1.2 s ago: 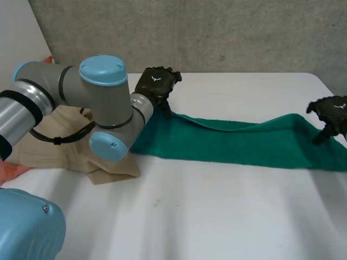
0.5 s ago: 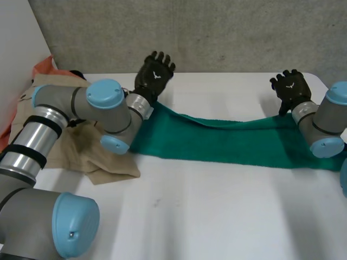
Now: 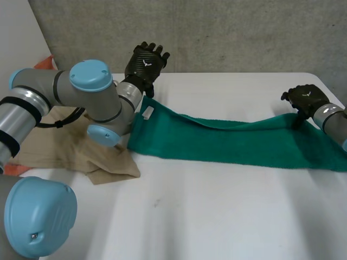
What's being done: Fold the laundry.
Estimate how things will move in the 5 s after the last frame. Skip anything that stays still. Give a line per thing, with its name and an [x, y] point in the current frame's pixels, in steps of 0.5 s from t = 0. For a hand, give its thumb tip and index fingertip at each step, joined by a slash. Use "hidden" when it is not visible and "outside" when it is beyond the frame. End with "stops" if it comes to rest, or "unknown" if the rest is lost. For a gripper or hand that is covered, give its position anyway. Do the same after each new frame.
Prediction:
green towel: [239, 141] [245, 133] [251, 125] [251, 117] [234, 106] [213, 69] [203, 126] [202, 142] [202, 142] [216, 133] [233, 123]
khaki trousers: [66, 132] [66, 132] [66, 132] [66, 132] [66, 132] [66, 132] [66, 132] [66, 131] [42, 108] [44, 110] [55, 118]
grey garment: [126, 123] [126, 123] [126, 123] [126, 123] hidden hidden hidden [125, 123] [96, 111] hidden hidden
left robot hand: [151, 97]/[168, 55] [149, 81]/[163, 47] [147, 64]/[157, 40] [155, 72]/[168, 38] [193, 122]/[202, 93] [176, 77]/[185, 56] [165, 140]/[171, 98] [100, 142]/[111, 111] [48, 105]/[54, 90] [89, 116]/[98, 100] [151, 141]/[165, 118]
right robot hand: [294, 127]/[282, 99] [298, 91]/[290, 67] [301, 56]/[298, 36] [289, 30]/[288, 13] [280, 14]/[281, 3] [277, 42]/[276, 27] [279, 129]/[270, 114] [282, 149]/[273, 135] [278, 151]/[270, 136] [283, 113]/[276, 97] [289, 65]/[285, 49]

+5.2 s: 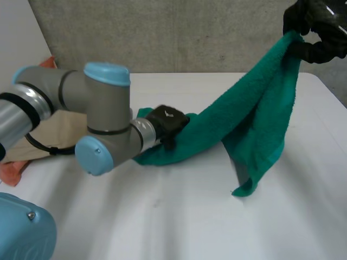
green towel: [239, 119] [210, 112] [189, 136] [185, 146] [185, 146] [186, 143] [207, 133] [217, 69] [214, 90] [211, 122] [209, 127]
left robot hand: [171, 148]/[187, 123] [139, 108]/[146, 89] [126, 139]/[138, 102] [122, 150]/[138, 110] [119, 147]/[138, 116] [113, 137]/[132, 116] [103, 116]/[111, 101] outside [117, 109]/[119, 97] [105, 103]/[107, 91] [102, 103]/[104, 91]
right robot hand: [291, 49]/[287, 34] [281, 82]/[277, 67] [267, 147]/[260, 133] [266, 168]/[257, 154] [268, 168]/[258, 153] [272, 163]/[263, 149] [317, 115]/[311, 100] outside [275, 150]/[268, 134] [276, 156]/[267, 130] [281, 171]/[272, 149]

